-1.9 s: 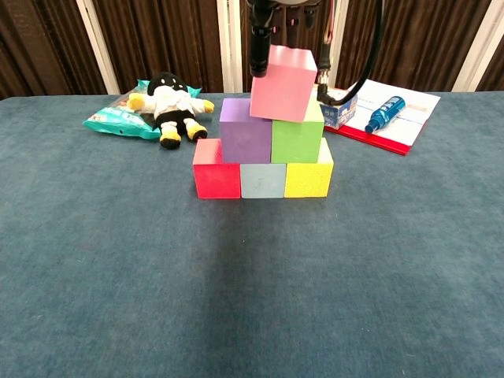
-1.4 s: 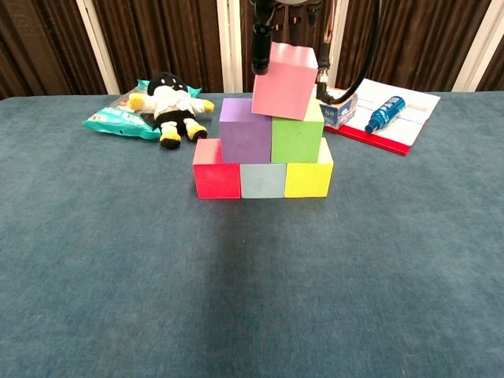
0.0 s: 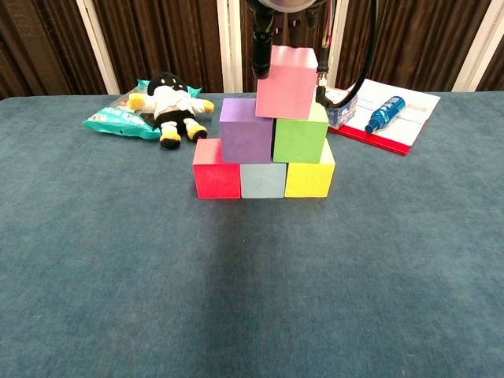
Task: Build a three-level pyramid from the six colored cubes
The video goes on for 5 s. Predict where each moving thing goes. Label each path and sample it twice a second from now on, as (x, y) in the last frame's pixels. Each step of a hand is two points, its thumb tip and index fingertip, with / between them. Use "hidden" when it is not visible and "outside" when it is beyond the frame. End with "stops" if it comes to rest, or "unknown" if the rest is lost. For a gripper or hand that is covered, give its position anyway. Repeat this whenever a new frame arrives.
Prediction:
five-fingered robot hand: (261, 76)/(277, 33) (255, 80)/(272, 38) (251, 83)/(269, 39) (251, 83)/(269, 40) (249, 87)/(267, 43) (244, 90)/(261, 43) (238, 82)/(245, 32) (238, 88)/(224, 28) (235, 103)/(219, 34) stops

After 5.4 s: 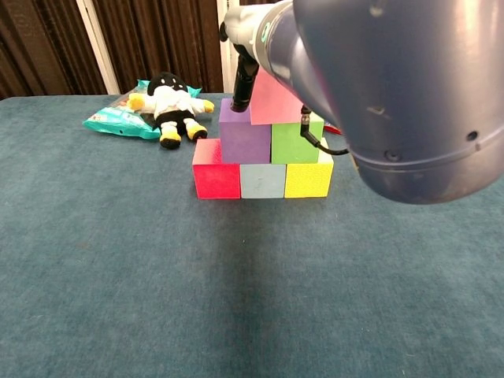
five-fingered robot hand: (238, 108)/(223, 39) (235, 108)/(221, 38) (247, 110)/(231, 41) (264, 113)/(247, 46) (260, 113)/(243, 43) (257, 110)/(241, 40) (255, 111)/(240, 42) (252, 113)/(236, 41) (296, 108)/(280, 36) (373, 101)/(356, 29) (467, 126)/(454, 52)

